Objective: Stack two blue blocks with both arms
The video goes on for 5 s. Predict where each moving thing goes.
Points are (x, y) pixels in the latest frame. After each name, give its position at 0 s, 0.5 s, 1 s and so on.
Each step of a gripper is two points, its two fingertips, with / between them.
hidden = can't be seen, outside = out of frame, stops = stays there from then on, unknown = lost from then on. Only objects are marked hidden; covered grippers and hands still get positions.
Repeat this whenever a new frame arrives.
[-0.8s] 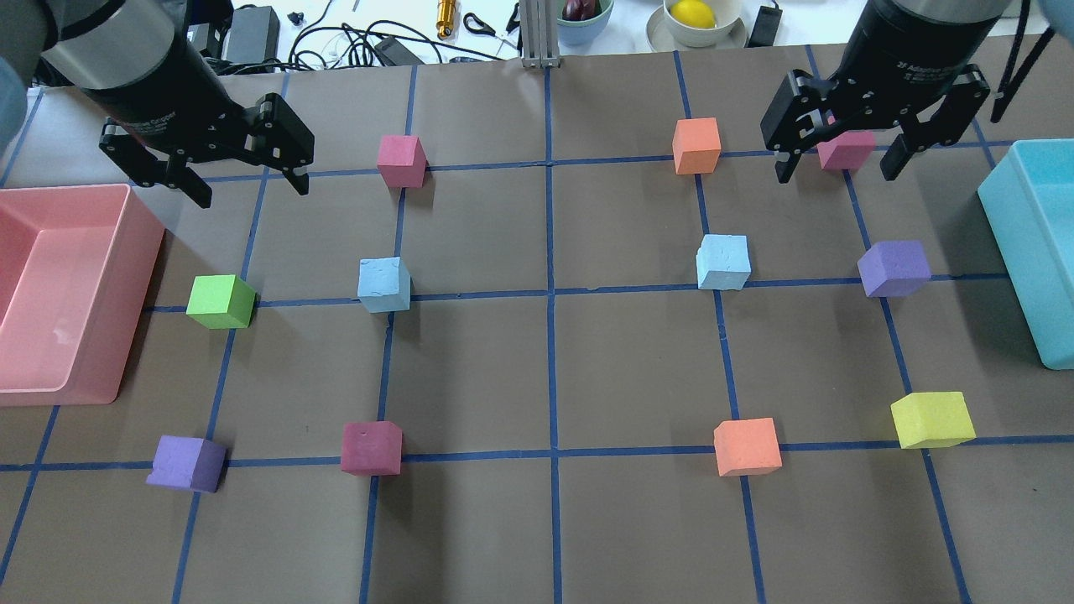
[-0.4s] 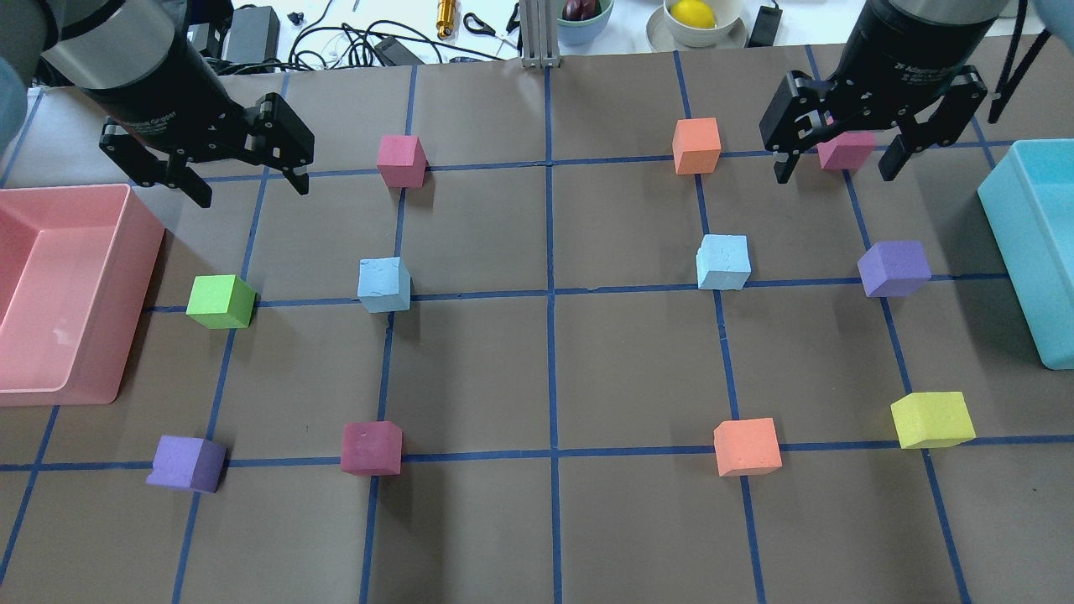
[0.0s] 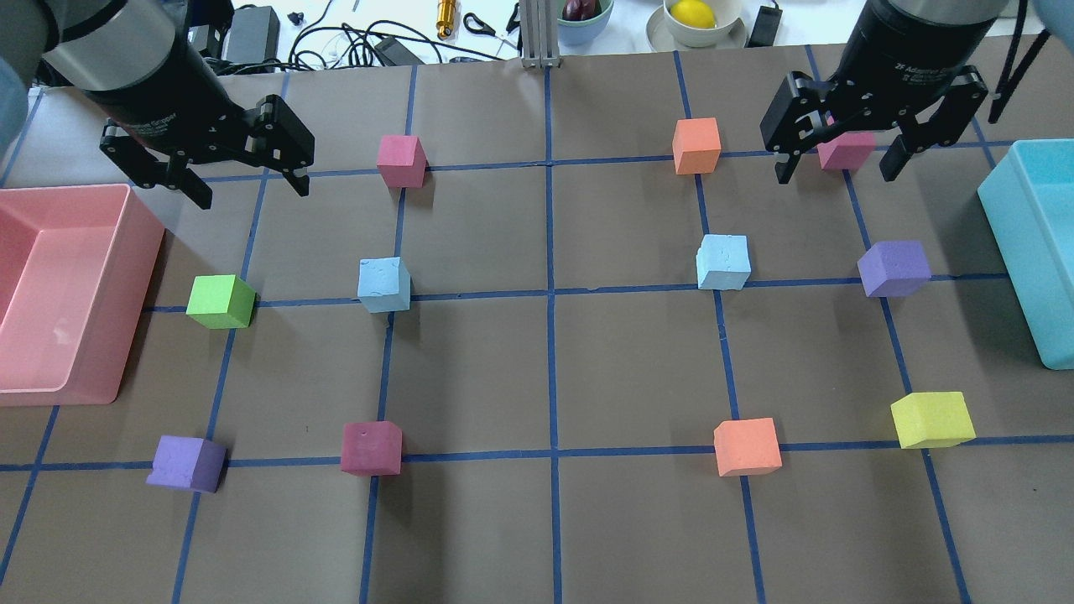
light blue block: (384, 284) (384, 284) (384, 284) (384, 284) (384, 284) (383, 285) (385, 279) (382, 269) (386, 253) (397, 240) (432, 234)
light blue block: (723, 262) (723, 262) (723, 262) (723, 262) (723, 262) (723, 261) (665, 250) (580, 251) (567, 267) (557, 279) (557, 279)
robot's left gripper: (217, 204)/(305, 191) (246, 188)/(327, 176) (299, 199)/(369, 189) (340, 236)/(403, 229) (347, 273)/(406, 269) (357, 286)/(406, 282) (372, 282)/(406, 279) (359, 268)/(395, 265) (367, 249)/(400, 245) (373, 241)/(406, 236) (416, 229)/(450, 224)
robot's right gripper: (784, 177)/(879, 175) (769, 194)/(858, 193) (729, 193)/(801, 192) (707, 225)/(769, 225) (701, 255)/(760, 258) (708, 260)/(747, 263) (639, 231)/(674, 237) (562, 250)/(594, 255) (544, 276)/(576, 279) (533, 262)/(591, 267) (610, 197)/(676, 205)

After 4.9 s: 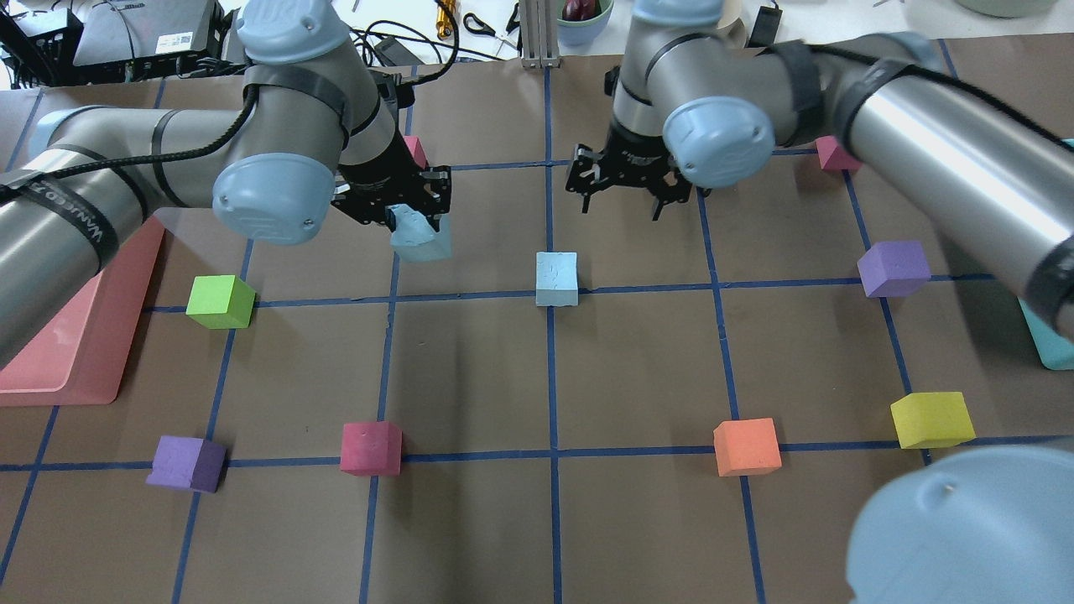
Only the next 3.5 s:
light blue block: (421, 233) (480, 240) (538, 247) (551, 252) (554, 256) stops
robot's left gripper: (402, 233)/(435, 228) (491, 236)/(525, 229) (526, 244)/(559, 238) (539, 253)/(572, 247) (539, 264)/(571, 260) (521, 242)/(579, 238) (468, 194)/(535, 186) (324, 169)/(399, 160)
robot's right gripper: (590, 208)/(653, 215) (704, 183)/(778, 189) (778, 166)/(864, 168) (767, 163)/(857, 163) (766, 163)/(856, 161) (765, 164)/(854, 163) (765, 162)/(855, 161) (756, 159)/(846, 159)

